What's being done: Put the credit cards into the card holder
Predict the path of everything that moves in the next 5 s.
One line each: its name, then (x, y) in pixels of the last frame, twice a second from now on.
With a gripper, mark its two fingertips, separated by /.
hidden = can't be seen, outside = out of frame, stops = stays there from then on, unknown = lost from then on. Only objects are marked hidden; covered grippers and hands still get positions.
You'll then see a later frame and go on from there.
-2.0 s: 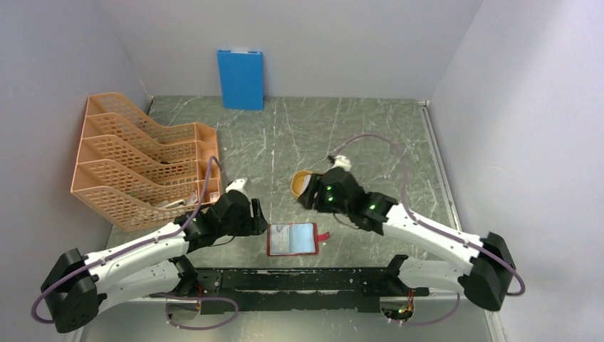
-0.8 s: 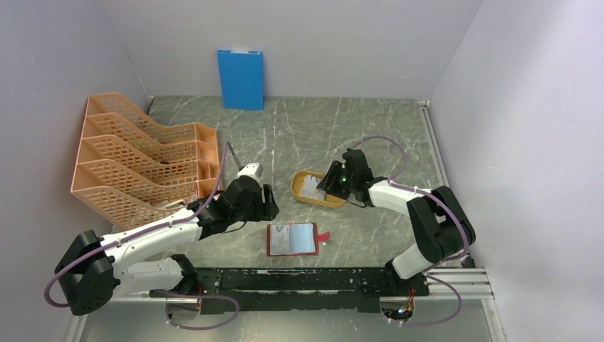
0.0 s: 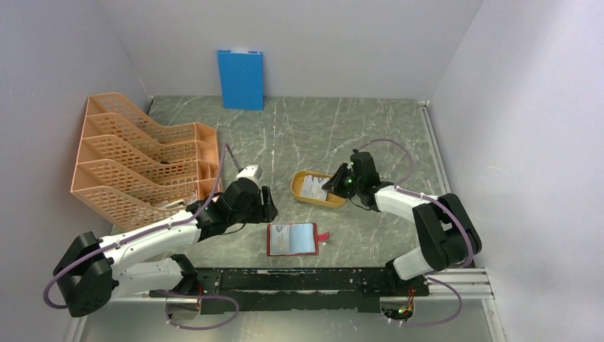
silver credit card: (315, 187) (315, 187) (314, 188) (313, 188) (318, 201) (324, 232) (324, 244) (323, 248) stops
robot's left gripper: (261, 211)/(277, 212) (262, 212)/(277, 212) (262, 211)/(277, 211) (260, 208)/(275, 208) (262, 208)/(279, 210) (284, 234)/(302, 240) (285, 232)/(302, 237) (284, 234)/(301, 239) stops
robot's right gripper: (324, 187)/(326, 188) (324, 185)/(324, 185) (323, 183)/(323, 183) (323, 180)/(323, 180) (326, 182)/(327, 182) (328, 233)/(328, 233) (325, 241)/(325, 241) (324, 244)/(324, 244) stops

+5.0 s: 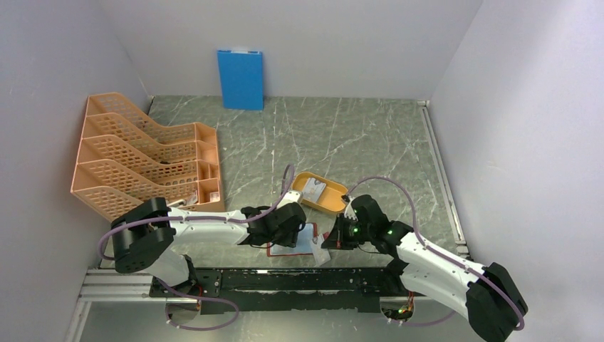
silver credit card: (321, 250) (322, 250) (322, 250) (317, 251) (315, 250) (317, 250) (313, 250) (309, 249) (304, 249) (301, 248) (300, 246)
robot's left gripper: (286, 236)/(296, 239) (286, 236)/(296, 239) (286, 236)/(297, 239) (286, 236)/(298, 239) (291, 237)/(292, 238) (291, 238)/(291, 238) (291, 237)/(291, 237) (286, 234)/(290, 235) (281, 230)/(295, 232) (285, 230)/(290, 232) (280, 231)/(280, 231)
robot's right gripper: (323, 246)/(323, 246) (324, 246)/(324, 246) (323, 246)/(323, 246) (319, 247)/(319, 247) (317, 246)/(318, 246) (320, 247)/(320, 247) (314, 246)/(314, 246) (311, 245)/(311, 245) (305, 244)/(305, 244) stops

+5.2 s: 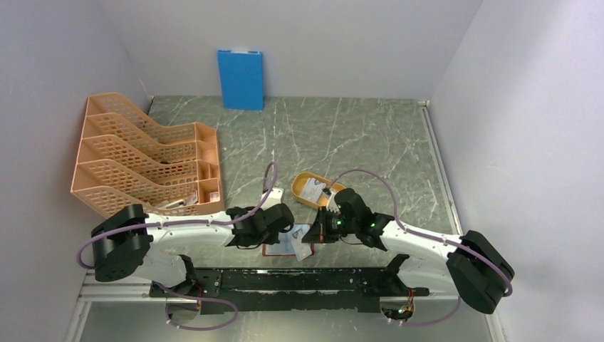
silver credit card: (300, 245) (293, 245) (290, 244) (288, 243) (286, 240) (282, 239) stops
robot's left gripper: (274, 234)/(274, 234) (264, 235)/(270, 236) (255, 236)/(263, 237) (248, 240)/(254, 240) (251, 241)/(256, 241) (255, 242)/(258, 242) stops
robot's right gripper: (303, 240)/(303, 240) (295, 239)/(295, 239) (292, 241)/(292, 241) (290, 240)/(290, 240) (288, 235)/(288, 235) (286, 234)/(286, 234) (288, 234)/(288, 234) (287, 234)/(287, 234) (282, 236)/(282, 236) (282, 237)/(288, 239) (278, 238)/(285, 239)

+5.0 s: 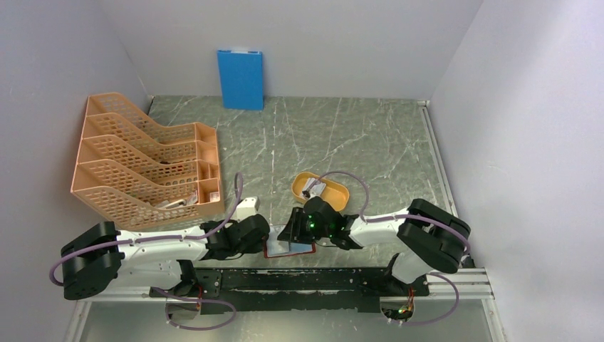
robot's left gripper: (259, 243)/(262, 243) (259, 243)/(262, 243) (257, 243)/(260, 243) (255, 241)/(259, 241) (252, 226)/(261, 226) (258, 222)/(268, 223) (256, 227)/(267, 228) stops
robot's right gripper: (278, 238)/(286, 239) (276, 238)/(284, 239) (274, 240)/(284, 240) (275, 240)/(287, 240) (303, 203)/(315, 204) (317, 194)/(330, 200) (314, 191)/(325, 197) (317, 190)/(322, 193) (320, 192)/(324, 195) stops

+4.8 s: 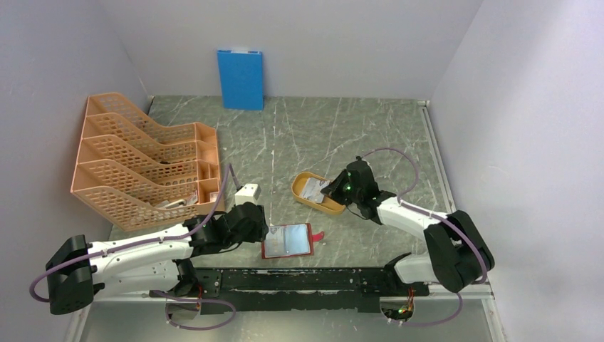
silver credit card: (316, 191) (317, 191) (316, 185) (322, 186) (324, 204) (325, 221) (326, 234) (324, 236) (319, 242) (316, 245) (314, 241)
robot's left gripper: (257, 227)/(268, 229) (257, 227)/(268, 229) (257, 221)/(268, 222) (263, 224)/(275, 226) (286, 232)/(299, 236) (287, 236)/(301, 241) (288, 234)/(302, 239) (291, 233)/(304, 237) (291, 234)/(293, 234) stops
robot's right gripper: (323, 190)/(324, 191) (324, 191)/(324, 191) (324, 178)/(324, 178) (326, 184)/(327, 184) (334, 222)/(334, 222) (331, 228)/(332, 228) (329, 232)/(329, 232) (327, 235)/(327, 235) (322, 240)/(322, 240) (318, 244)/(318, 244) (315, 238)/(315, 238)

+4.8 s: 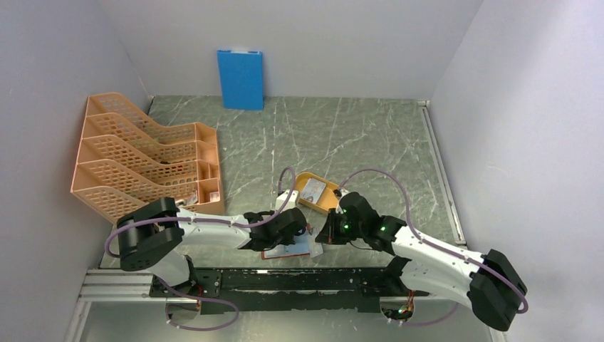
silver credit card: (275, 241) (275, 241) (275, 241) (275, 241) (275, 241) (272, 242) (265, 247) stops
silver credit card: (314, 243) (312, 237) (313, 232) (313, 232) (313, 234) (310, 236) (307, 236) (306, 237) (305, 235) (304, 236) (300, 238)
robot's left gripper: (291, 234)/(291, 234) (291, 234)/(291, 234) (291, 234)/(291, 234) (291, 234)/(291, 234) (291, 234)/(291, 234) (290, 234)/(291, 234) (279, 236)/(283, 237) (275, 239)/(279, 239) stops
robot's right gripper: (317, 240)/(317, 240) (314, 236)/(314, 236) (315, 225)/(315, 225) (315, 229)/(315, 229) (314, 232)/(314, 232) (311, 232)/(311, 232) (308, 233)/(308, 233) (309, 234)/(309, 234) (307, 231)/(307, 231) (305, 234)/(305, 234) (302, 236)/(302, 236)

